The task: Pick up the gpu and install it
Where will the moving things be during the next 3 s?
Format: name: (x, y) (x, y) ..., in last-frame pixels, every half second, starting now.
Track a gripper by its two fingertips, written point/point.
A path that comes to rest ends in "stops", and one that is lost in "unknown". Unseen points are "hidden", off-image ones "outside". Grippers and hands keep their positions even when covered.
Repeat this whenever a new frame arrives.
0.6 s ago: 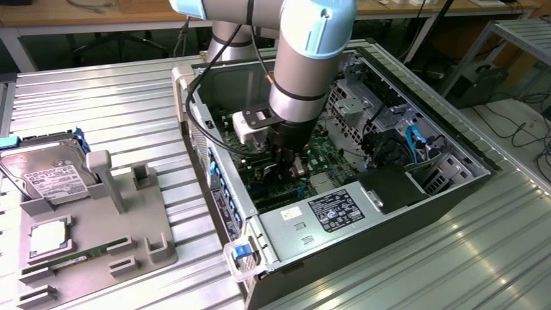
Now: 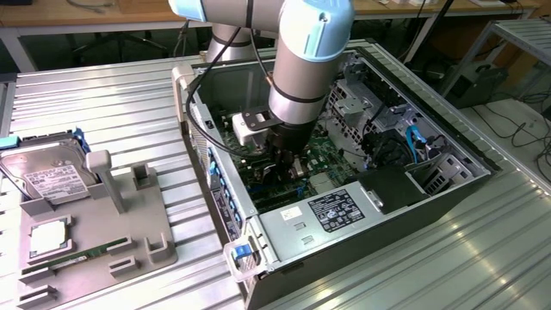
gripper: (274, 174)/(278, 182) (274, 174)/(278, 181) (274, 170)/(280, 180) (277, 159)/(283, 170) (278, 152)/(284, 163) (281, 156)/(282, 160) (281, 158)/(281, 158)

